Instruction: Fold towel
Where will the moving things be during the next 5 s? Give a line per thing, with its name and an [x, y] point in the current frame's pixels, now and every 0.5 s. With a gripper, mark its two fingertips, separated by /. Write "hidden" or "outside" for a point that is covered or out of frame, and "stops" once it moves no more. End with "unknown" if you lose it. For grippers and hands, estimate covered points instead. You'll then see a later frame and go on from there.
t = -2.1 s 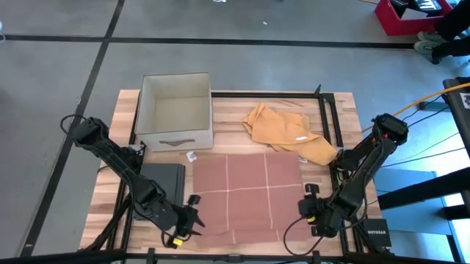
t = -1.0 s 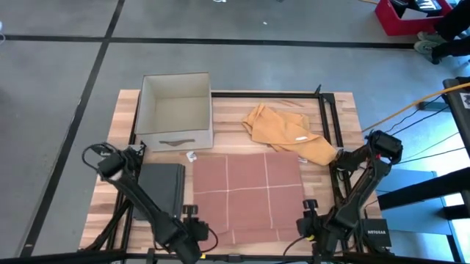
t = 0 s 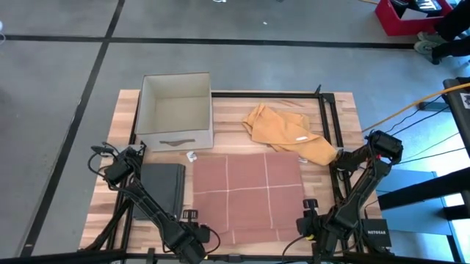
pink checked towel: [250, 199] [250, 199] [250, 199] [250, 199] [250, 198] [257, 203] [263, 212] [264, 218] [264, 219] [260, 214] [254, 209]
robot's left gripper: [195, 231]/[194, 237] [195, 232]/[194, 235] [195, 232]/[194, 235] [195, 232]/[194, 235] [194, 231]/[194, 231] [201, 238]/[201, 238] [209, 252]/[209, 252] [206, 261]/[206, 261] [203, 251]/[202, 258] [222, 213]/[222, 221] [204, 187]/[205, 194]
robot's right gripper: [304, 231]/[302, 222] [304, 230]/[302, 221] [305, 227]/[303, 219] [305, 221]/[305, 220] [305, 220]/[305, 220] [315, 223]/[315, 223] [325, 237]/[325, 237] [331, 248]/[331, 248] [334, 248]/[333, 241] [301, 219]/[301, 212] [289, 208]/[289, 201]

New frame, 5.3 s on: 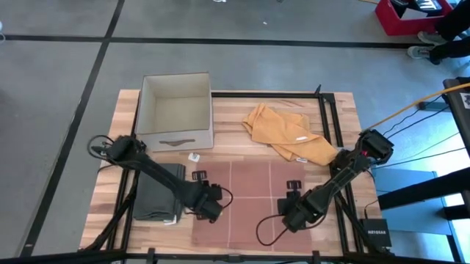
robot's left gripper: [207, 189]/[208, 196] [219, 194]/[220, 201] [216, 186]/[217, 194] [220, 189]/[221, 197] [208, 201]/[208, 208] [205, 193]/[206, 201] [206, 194]/[206, 202] [204, 192]/[204, 200] stops
robot's right gripper: [288, 208]/[287, 200] [288, 203]/[288, 190] [289, 194]/[290, 181] [281, 191]/[283, 178] [276, 191]/[279, 178] [276, 192]/[279, 178] [291, 204]/[291, 191] stops

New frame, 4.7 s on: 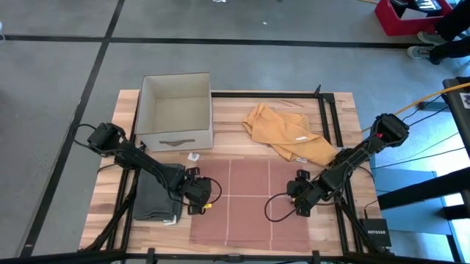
robot's left gripper: [203, 190]/[203, 197] [205, 207]/[204, 215] [198, 238]/[197, 247] [193, 232]/[192, 241] [195, 230]/[195, 239] [195, 234]/[195, 237] [195, 235]/[195, 235] [195, 235]/[195, 235] [195, 235]/[195, 235] [195, 235]/[195, 235] [197, 209]/[197, 209]
robot's right gripper: [292, 203]/[292, 190] [293, 216]/[292, 203] [291, 246]/[289, 230] [292, 236]/[291, 221] [291, 235]/[290, 220] [300, 244]/[299, 229] [304, 243]/[304, 229] [303, 239]/[303, 231] [304, 240]/[304, 232] [302, 235]/[302, 235] [297, 215]/[297, 215]

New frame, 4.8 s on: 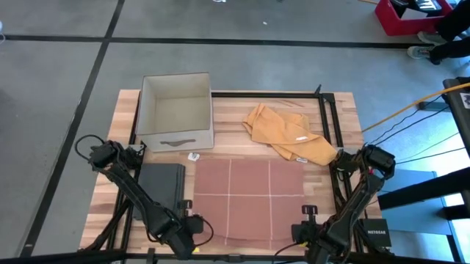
pink checked towel: [249, 204] [249, 202] [249, 197] [249, 188] [249, 181] [248, 174] [246, 169] [246, 176] [246, 186] [246, 195] [247, 203]
robot's left gripper: [195, 227]/[195, 227] [198, 177]/[198, 178] [199, 148]/[199, 148] [198, 128]/[198, 128] [195, 111]/[195, 111] [191, 97]/[191, 97] [187, 89]/[187, 89] [194, 109]/[194, 109] [190, 145]/[190, 145] [180, 171]/[180, 171] [184, 192]/[184, 192]
robot's right gripper: [301, 230]/[301, 229] [297, 186]/[297, 186] [300, 149]/[300, 149] [307, 131]/[307, 131] [312, 114]/[312, 114] [315, 102]/[315, 102] [310, 95]/[310, 95] [304, 112]/[304, 112] [303, 147]/[303, 147] [308, 181]/[308, 181] [317, 195]/[317, 195]

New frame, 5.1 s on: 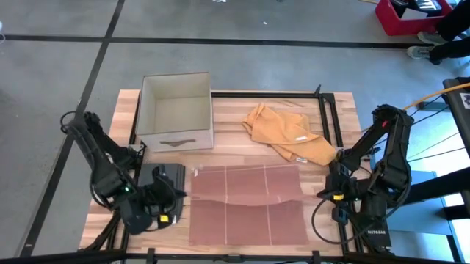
pink checked towel: [248, 205] [248, 205] [248, 205] [247, 194] [246, 183] [246, 181] [246, 191] [246, 197] [247, 200] stops
robot's left gripper: [186, 195]/[186, 195] [187, 215]/[187, 215] [188, 209]/[188, 209] [183, 152]/[183, 152] [179, 118]/[179, 118] [183, 125]/[183, 125] [182, 149]/[182, 149] [185, 177]/[185, 177] [186, 203]/[186, 203] [184, 212]/[184, 212] [186, 223]/[186, 223]
robot's right gripper: [317, 196]/[317, 196] [313, 219]/[313, 219] [306, 209]/[306, 209] [300, 152]/[300, 152] [313, 110]/[313, 110] [310, 121]/[310, 121] [310, 150]/[310, 149] [313, 184]/[313, 184] [311, 208]/[311, 208] [312, 220]/[312, 220] [309, 229]/[310, 229]

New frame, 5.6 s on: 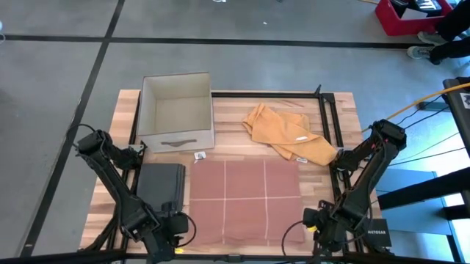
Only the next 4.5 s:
robot's left gripper: [183, 229]/[183, 238] [200, 210]/[202, 217] [202, 201]/[204, 208] [203, 203]/[205, 210] [202, 203]/[205, 210] [202, 203]/[205, 210] [208, 207]/[211, 214] [220, 206]/[222, 213] [209, 203]/[211, 210] [215, 203]/[215, 211]
robot's right gripper: [315, 240]/[317, 230] [303, 249]/[302, 240] [298, 243]/[298, 237] [298, 242]/[298, 236] [300, 242]/[300, 241] [304, 251]/[304, 250] outside/[320, 255] [268, 215]/[269, 205] [274, 216]/[274, 206] [281, 215]/[282, 205]

